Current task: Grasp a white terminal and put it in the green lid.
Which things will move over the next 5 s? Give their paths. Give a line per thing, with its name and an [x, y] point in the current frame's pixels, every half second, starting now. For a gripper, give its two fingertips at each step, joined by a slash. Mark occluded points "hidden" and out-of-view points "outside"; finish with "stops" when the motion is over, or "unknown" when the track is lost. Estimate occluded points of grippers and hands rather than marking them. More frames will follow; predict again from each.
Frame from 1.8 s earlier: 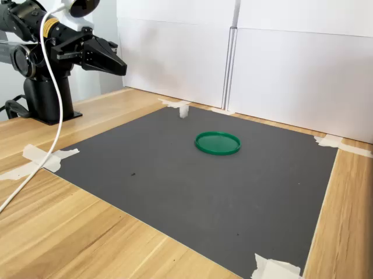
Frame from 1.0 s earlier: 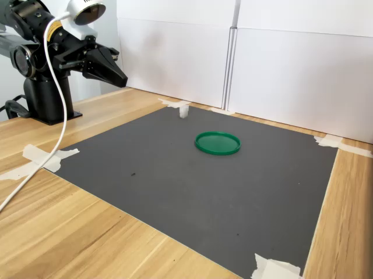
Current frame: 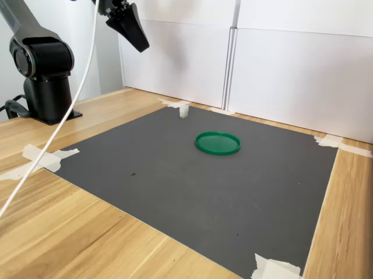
gripper: [146, 52]/[146, 52] [158, 37]/[158, 37] [181, 26]/[181, 26] [178, 31]/[191, 31] [172, 32]/[200, 32] [162, 66]/[187, 70] [168, 79]/[192, 84] [173, 93]/[198, 98] [170, 101]/[193, 106] [176, 103]/[197, 108] [173, 109]/[195, 115]

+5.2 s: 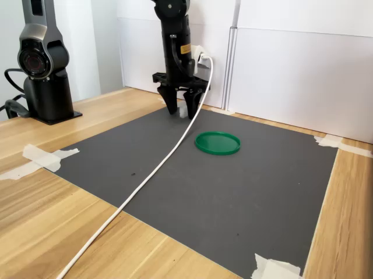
white terminal block: [184, 112] [181, 111] [185, 81] [207, 92] [212, 123] [215, 130] [221, 135] stops
gripper: [173, 112]/[193, 117] [180, 114]/[184, 115] [186, 86]/[189, 88] [208, 95]/[211, 97] [212, 126]/[215, 127] [214, 134]/[217, 136] [221, 118]/[239, 123] outside outside [113, 18]/[113, 18] [106, 52]/[106, 52]

